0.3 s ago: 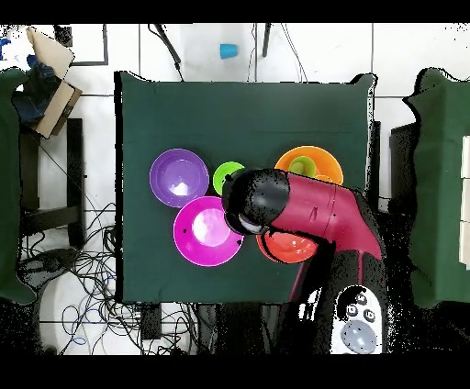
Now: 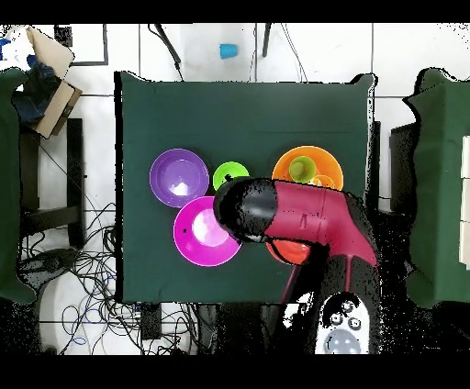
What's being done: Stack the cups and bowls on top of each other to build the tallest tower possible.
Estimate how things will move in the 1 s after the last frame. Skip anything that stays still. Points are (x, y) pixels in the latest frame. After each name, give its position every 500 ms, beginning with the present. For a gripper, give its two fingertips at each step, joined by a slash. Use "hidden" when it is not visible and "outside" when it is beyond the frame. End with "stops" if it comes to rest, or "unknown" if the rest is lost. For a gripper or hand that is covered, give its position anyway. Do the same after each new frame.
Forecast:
red bowl: (298, 231) (308, 225) (328, 208)
gripper: (279, 212)/(279, 212) (287, 208)/(287, 208) (288, 195)/(288, 195)

